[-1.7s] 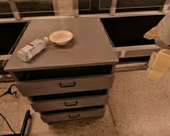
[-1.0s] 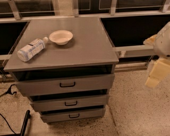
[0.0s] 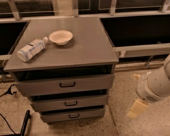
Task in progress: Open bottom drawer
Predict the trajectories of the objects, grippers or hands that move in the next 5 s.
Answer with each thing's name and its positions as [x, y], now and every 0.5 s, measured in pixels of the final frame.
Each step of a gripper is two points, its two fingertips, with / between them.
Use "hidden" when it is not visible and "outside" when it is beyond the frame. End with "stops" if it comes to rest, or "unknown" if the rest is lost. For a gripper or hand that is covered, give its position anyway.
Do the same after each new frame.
white robot gripper with yellow fingers: [133, 74]/[129, 118] [133, 76]/[128, 119] [131, 85]/[125, 123] [128, 100]/[122, 130] [125, 114]/[118, 135] [124, 114]/[118, 135] [120, 115]/[114, 135] [114, 116]/[109, 135] [107, 117]/[103, 135] [103, 118]/[98, 135] [103, 118]/[98, 135]

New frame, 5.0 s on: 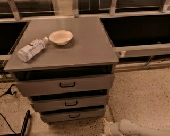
white robot gripper with yellow fingers: [103, 118]/[98, 135] [100, 117]/[97, 135] [98, 115]/[95, 135] [96, 114]/[94, 135] [95, 114]/[94, 135] [94, 113]/[93, 135] [92, 110]/[92, 135] [91, 108]/[92, 132] [91, 107]/[91, 130] [91, 107]/[90, 127] [91, 107]/[90, 127]

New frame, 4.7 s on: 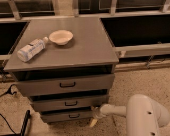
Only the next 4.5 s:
grey drawer with black handle: [73, 114] [73, 114] [73, 114] [73, 114] [73, 115] [73, 116] [73, 117] [74, 119] [74, 119] [74, 120]
white robot gripper with yellow fingers: [91, 107]/[90, 127] [91, 107]/[90, 127] [92, 107]/[90, 127] [92, 107]/[90, 127] [92, 107]/[90, 127] [92, 108]/[90, 129] [93, 111]/[91, 133] [93, 113]/[91, 135] [93, 114]/[91, 135] [95, 116]/[93, 135]

